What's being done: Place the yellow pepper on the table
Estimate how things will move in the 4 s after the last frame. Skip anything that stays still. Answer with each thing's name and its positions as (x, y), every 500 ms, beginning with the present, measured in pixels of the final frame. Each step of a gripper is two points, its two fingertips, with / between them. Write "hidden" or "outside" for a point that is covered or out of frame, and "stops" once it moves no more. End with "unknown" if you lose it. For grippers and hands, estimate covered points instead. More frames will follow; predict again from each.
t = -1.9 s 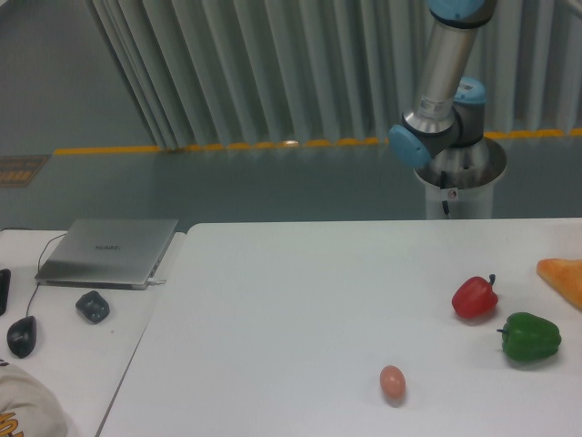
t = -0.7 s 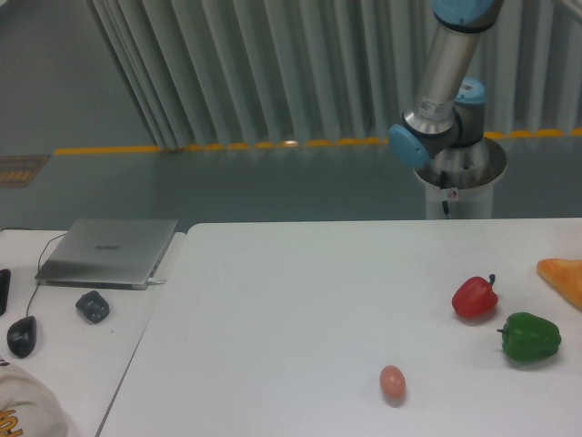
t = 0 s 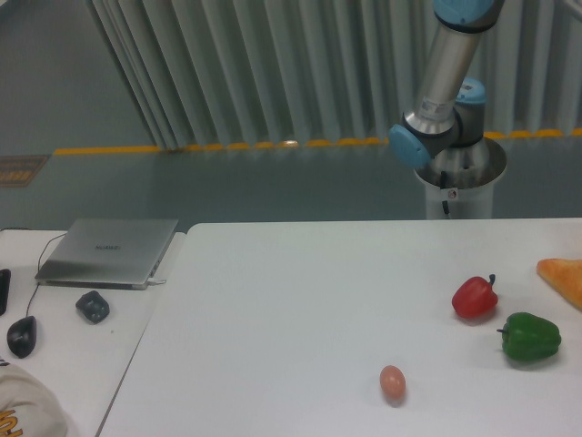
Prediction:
yellow bell pepper: hidden hidden hidden hidden (580, 257) (574, 290) (571, 307) (580, 321) (579, 325)
gripper: outside outside outside outside outside/(577, 254) outside/(574, 302) outside/(558, 312) outside/(544, 303) outside/(558, 276)

